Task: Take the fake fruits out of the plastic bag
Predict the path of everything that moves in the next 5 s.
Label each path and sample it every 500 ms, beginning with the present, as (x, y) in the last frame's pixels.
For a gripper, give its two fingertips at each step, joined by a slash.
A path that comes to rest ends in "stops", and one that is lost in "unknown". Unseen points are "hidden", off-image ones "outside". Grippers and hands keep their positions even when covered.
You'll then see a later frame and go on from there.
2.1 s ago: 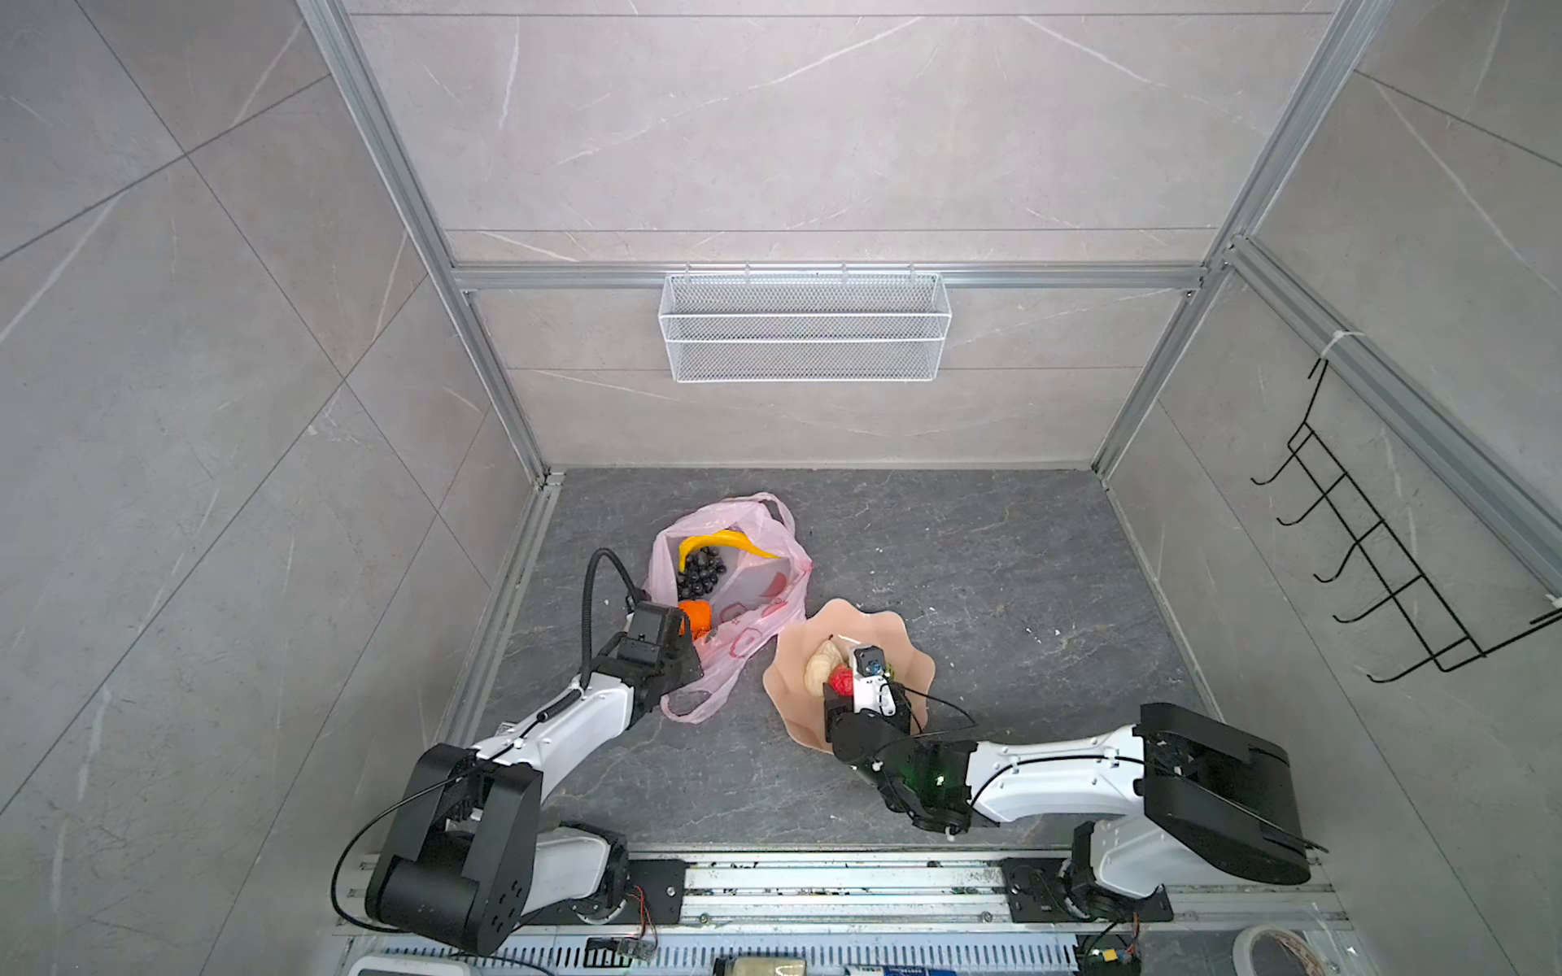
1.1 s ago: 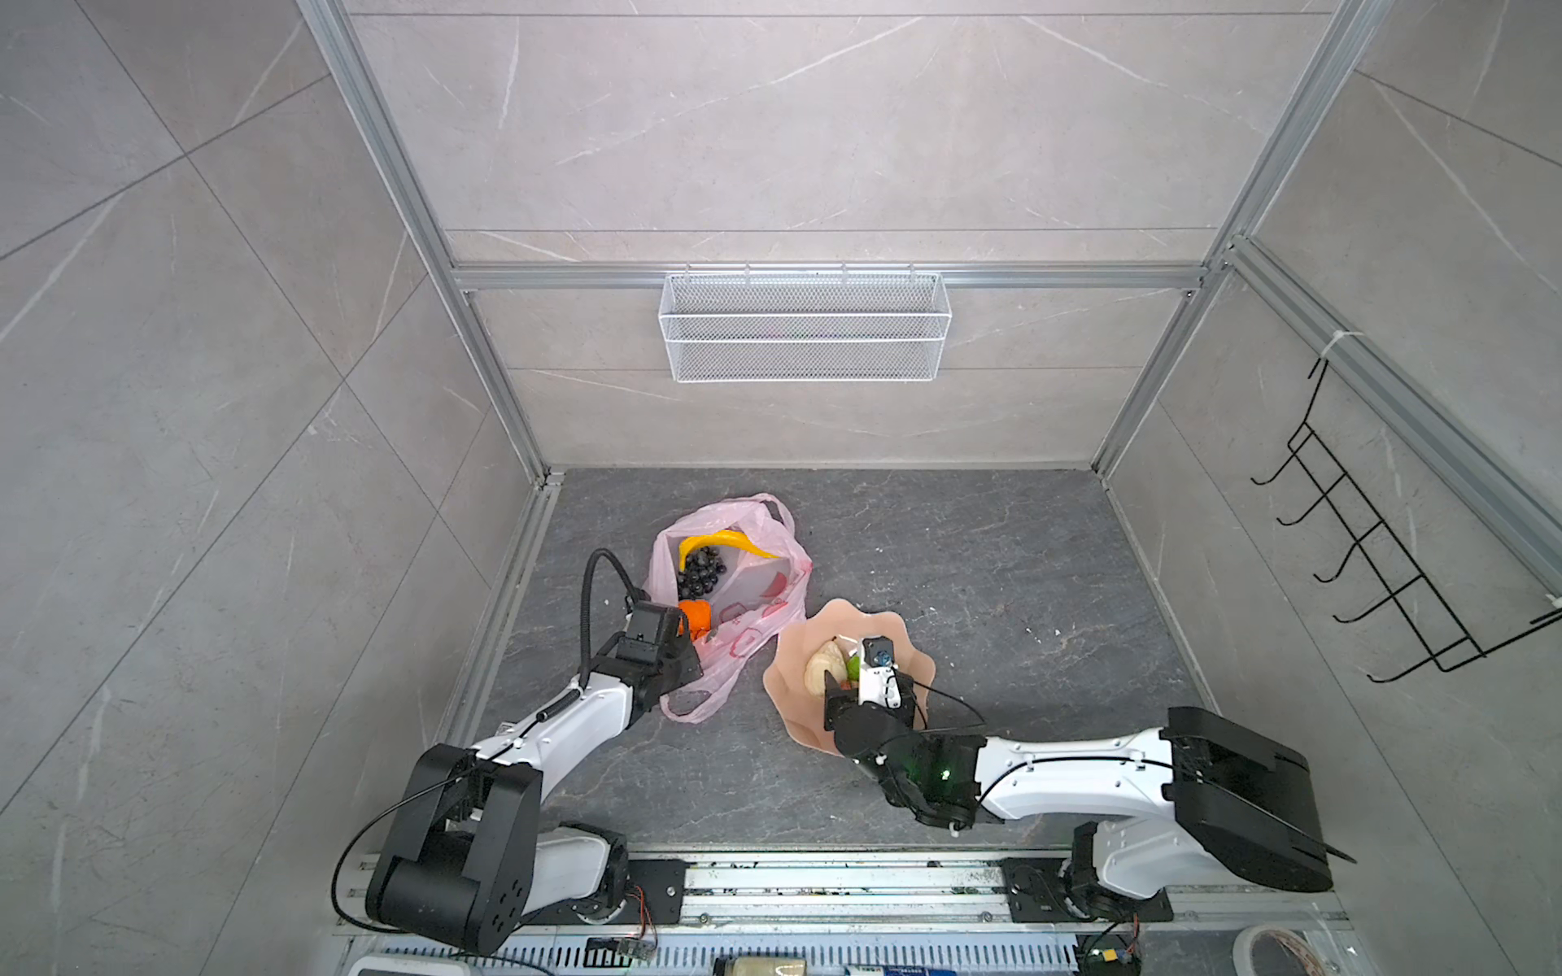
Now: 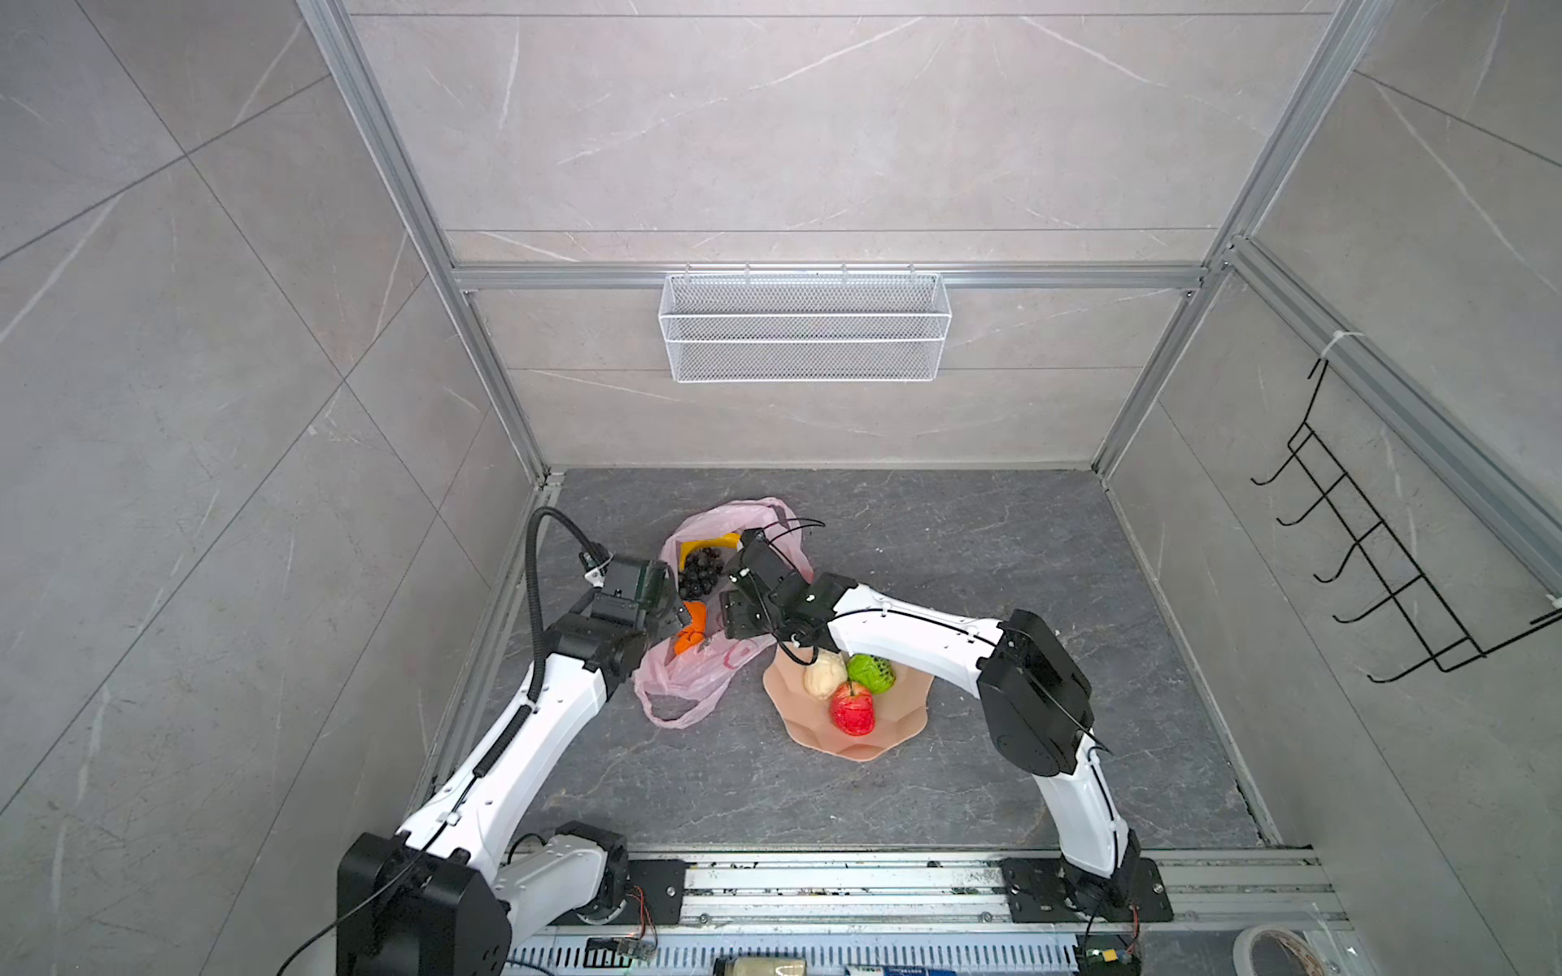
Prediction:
large orange: (686, 617) (686, 617) (676, 630) (676, 634) (676, 633) (683, 618) (693, 600) hidden hidden (901, 698) (899, 700)
dark grape bunch: (698, 573) (692, 579) (681, 589) (675, 598) (674, 598) (679, 592) stops
right gripper: (722, 615)/(737, 637) (722, 621)/(737, 643) (694, 606)/(707, 632) (665, 617)/(693, 640) (659, 620)/(691, 640) (668, 604)/(696, 629) (713, 596)/(742, 620) (801, 615)/(827, 639) (866, 656)/(901, 666) (881, 700)/(915, 686) (879, 706)/(915, 690)

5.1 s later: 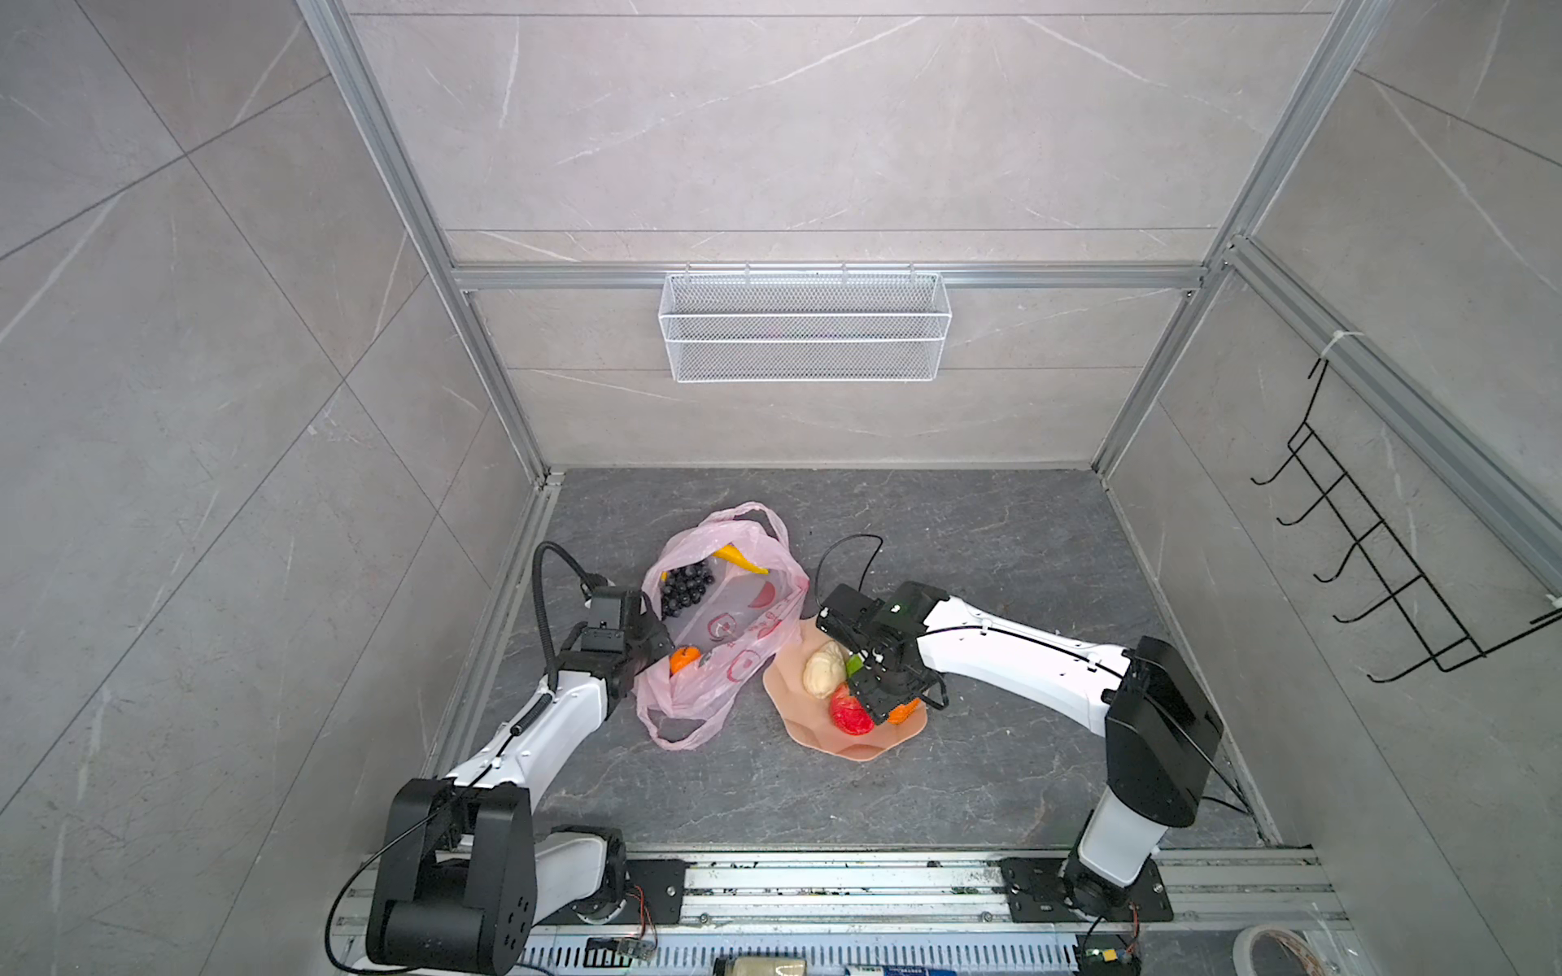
beige pear: hidden hidden hidden (648, 664) (657, 664) (666, 664) (669, 664) (670, 666) (682, 659) (712, 634) (774, 617)
dark grape bunch: (686, 586) (686, 587) (683, 597) (662, 622) (667, 621) (671, 620) stops
left gripper: (657, 654)/(666, 647) (660, 652)/(670, 645) (658, 660)/(667, 652) (626, 673)/(633, 663) (631, 671)/(639, 661) stops
right gripper: (879, 708)/(915, 691) (839, 677)/(875, 669) (715, 614)/(732, 641) (660, 612)/(679, 638) (652, 627)/(681, 645) (644, 642)/(683, 651) (649, 652)/(688, 656) (651, 656)/(690, 656) (663, 649)/(701, 650) (695, 623)/(730, 633) (759, 606)/(792, 619)

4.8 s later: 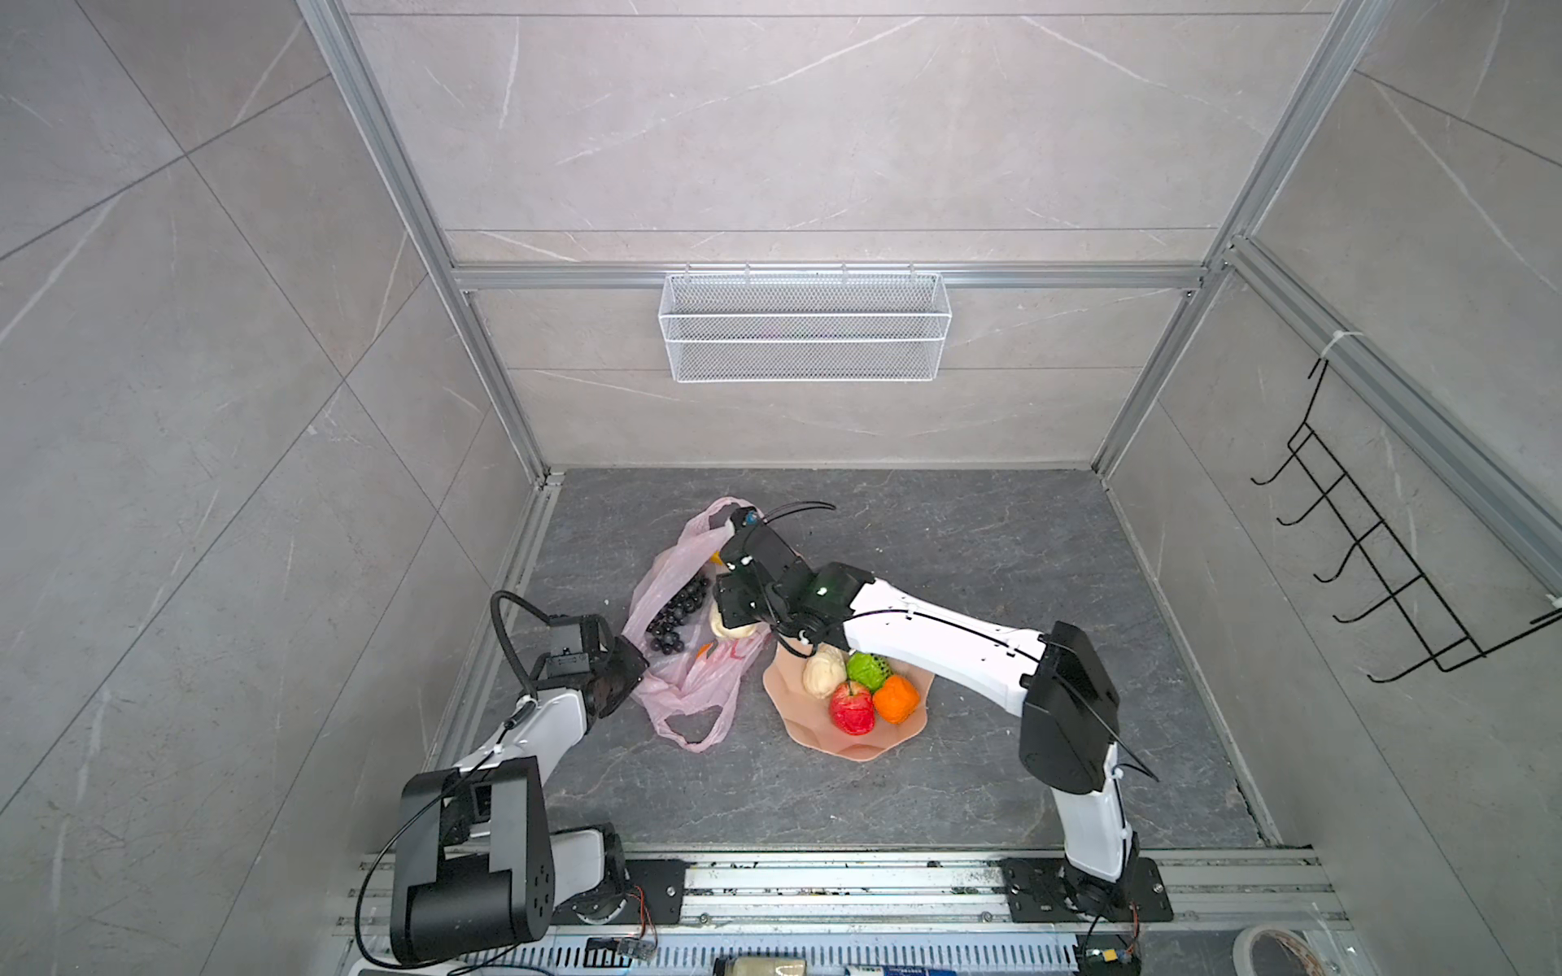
beige pear: (730, 620) (821, 623) hidden hidden hidden (852, 634) (852, 634) hidden hidden hidden (852, 630)
right gripper: (715, 608)/(747, 622) (805, 616)/(839, 625) (832, 631)/(866, 639) (835, 642)/(869, 647) (829, 642)/(873, 649) (830, 627)/(876, 637) (808, 611)/(847, 623) (709, 612)/(729, 638) (700, 637)/(725, 654) stops

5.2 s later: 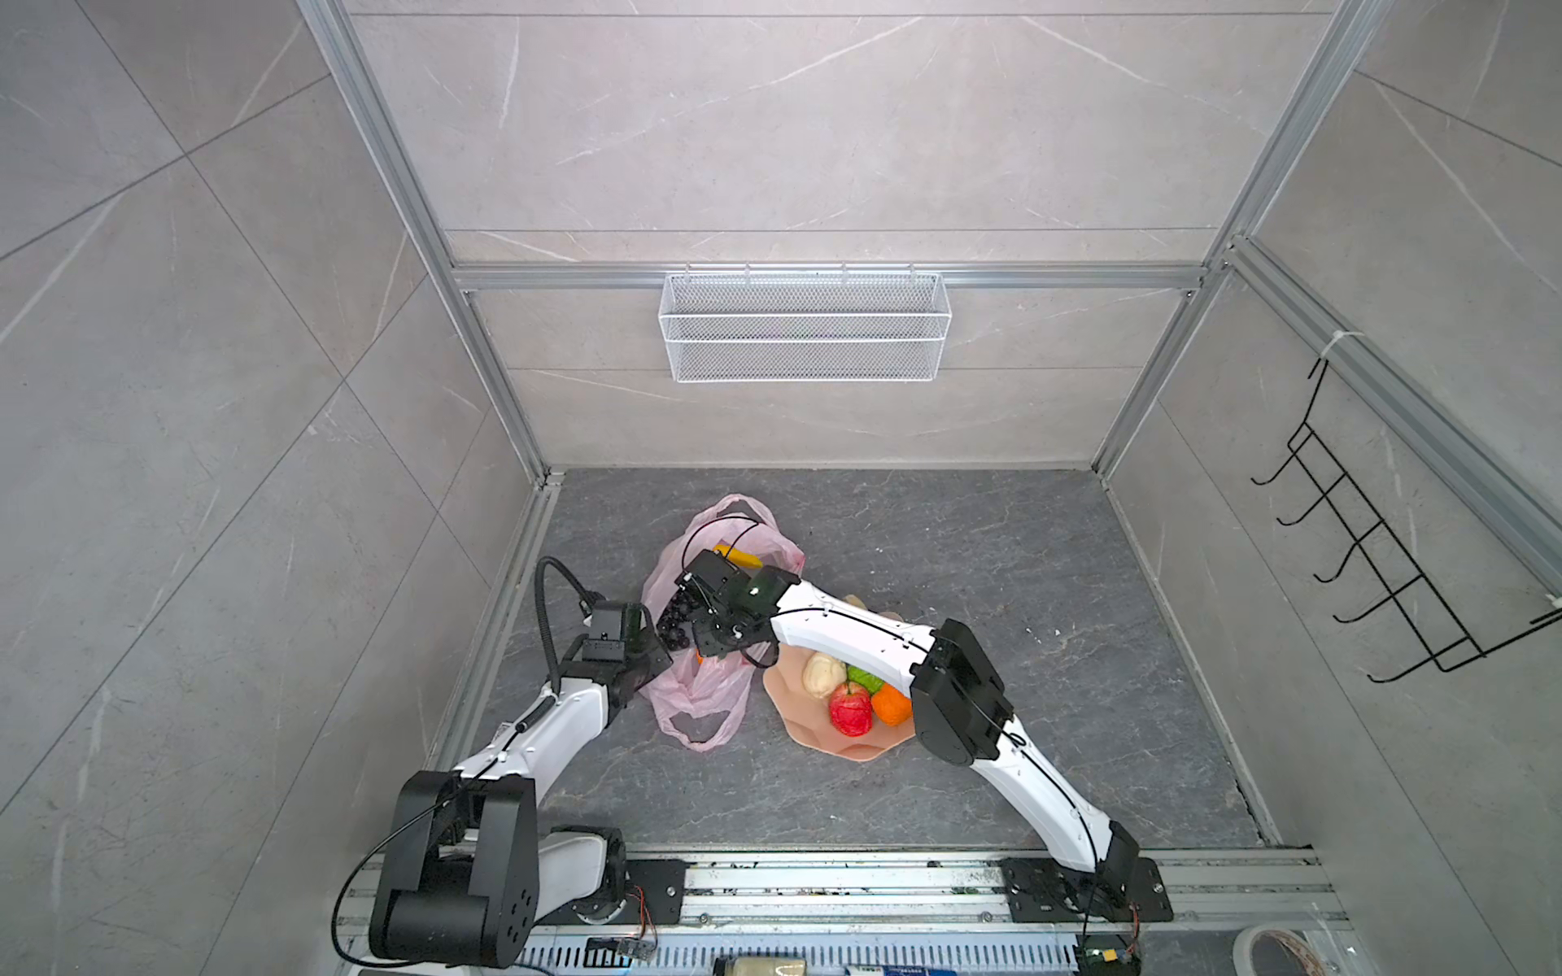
small orange: (703, 649) (703, 649) (704, 645) (722, 631) (778, 627) (849, 634) hidden hidden (849, 671) stops
right gripper: (688, 642)/(720, 651) (688, 644)/(718, 651) (690, 639)/(719, 646) (712, 621)/(736, 638) (772, 614)/(790, 640) (844, 625)/(862, 651) (837, 664)/(862, 681) (835, 664)/(864, 683) (822, 646)/(855, 661) (786, 628)/(818, 642) (735, 610)/(761, 627)

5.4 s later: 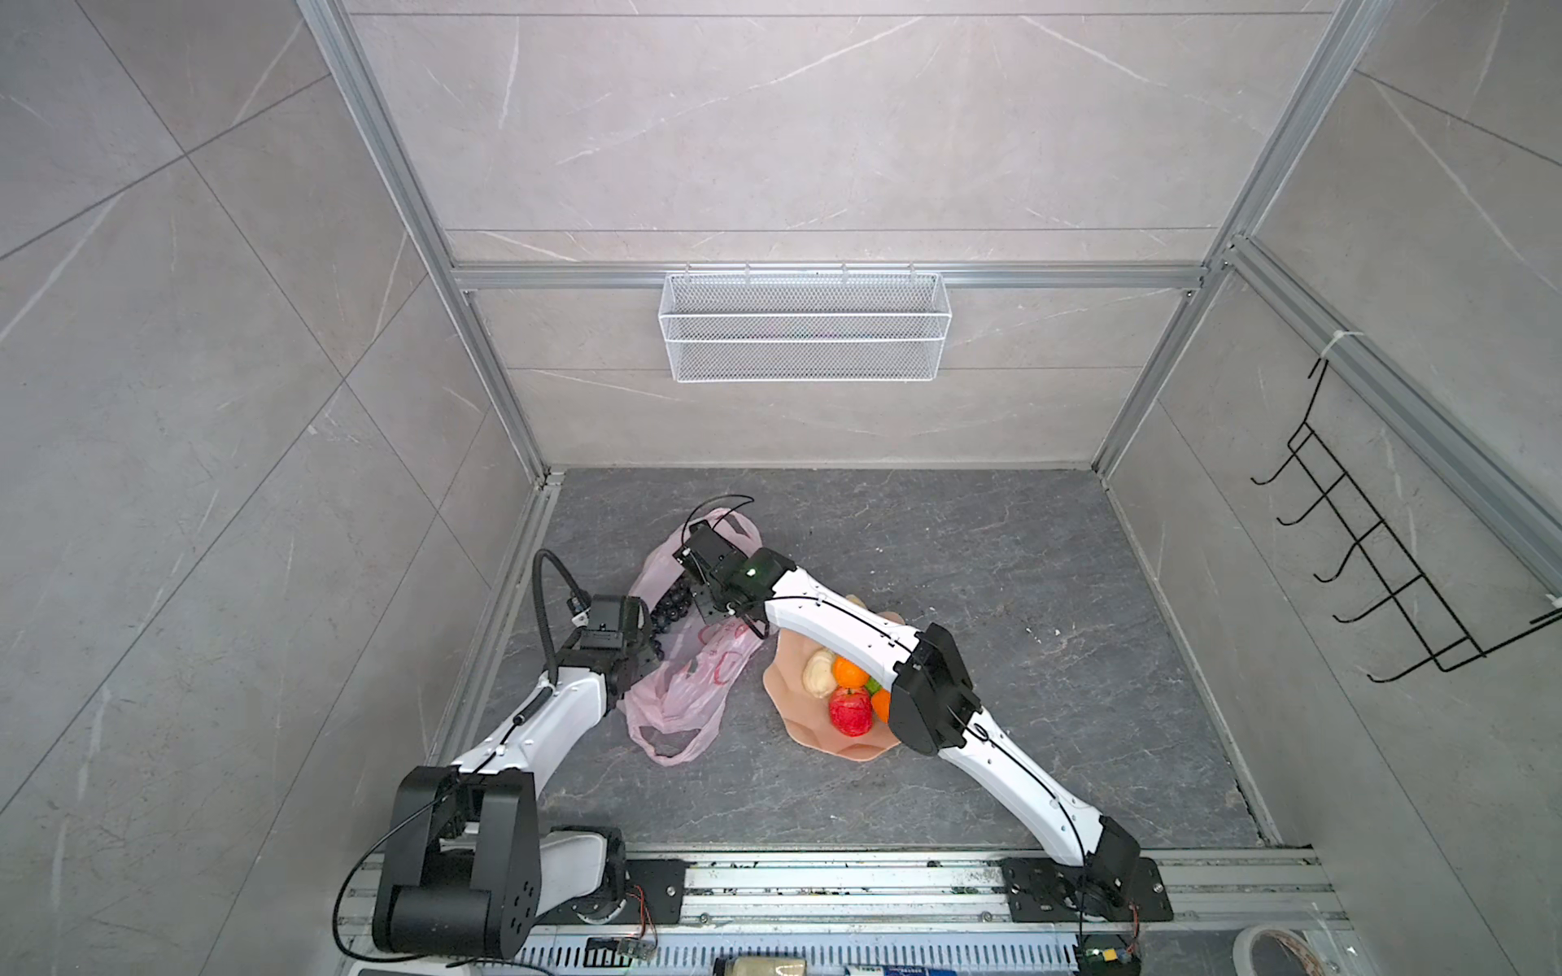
dark grape bunch: (669, 612) (673, 610) (666, 617) (663, 614) (659, 616) (656, 627) stops
left gripper: (652, 661)/(659, 651) (656, 657)/(663, 647) (639, 666)/(649, 659) (642, 668)/(652, 660) (635, 673)/(644, 666) (625, 688)/(635, 681) (628, 683)/(642, 673) (642, 657)/(664, 641) (671, 605)/(693, 603) (715, 600)/(730, 598) (696, 556)/(708, 556)
right gripper: (693, 595)/(715, 615) (713, 589)/(735, 608) (713, 588)/(735, 608) (704, 609)/(725, 627) (689, 606)/(710, 627) (682, 582)/(702, 604) (689, 585)/(710, 608) (694, 579)/(714, 604) (730, 586)/(747, 612) (774, 593)/(788, 622) (774, 598)/(788, 627)

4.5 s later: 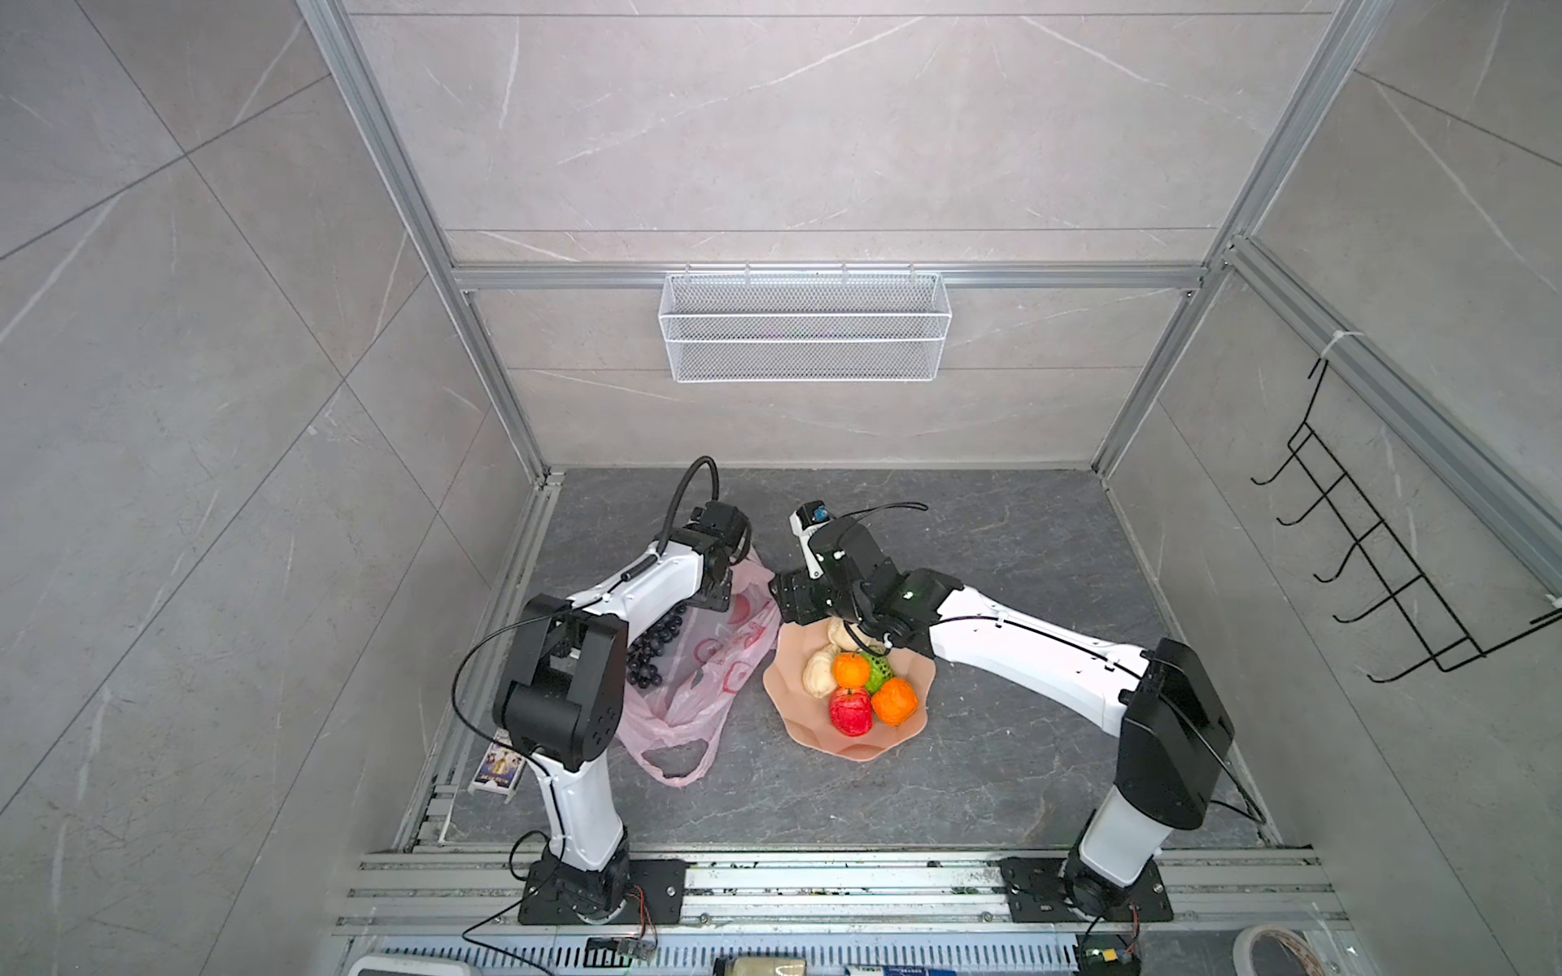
pink plastic bag: (691, 661) (691, 651) (688, 645) (685, 638) (686, 632) stops
yellow banana: hidden (708, 583) hidden hidden (683, 664) (693, 661) (696, 654) (694, 646) (692, 638) (691, 623) (706, 631)
dark grape bunch: (652, 644) (657, 639) (659, 640) (659, 642) hidden (676, 654) (676, 649) (678, 649) stops
left gripper: (715, 600)/(730, 598) (696, 556)/(708, 556) (672, 558)/(683, 557) (652, 563)/(662, 559) (630, 576)/(639, 571) (622, 590)/(632, 586) (625, 595)/(634, 590) (629, 597)/(639, 593) (633, 599)/(643, 595) (645, 604)/(655, 599) (649, 601)/(659, 596)
right gripper: (774, 593)/(788, 622) (774, 598)/(788, 627) (721, 619)/(739, 648) (667, 642)/(686, 670) (654, 666)/(681, 688) (664, 661)/(693, 676) (671, 654)/(696, 664) (674, 646)/(697, 656) (677, 638)/(698, 647) (677, 623)/(696, 635) (692, 633)/(711, 646)

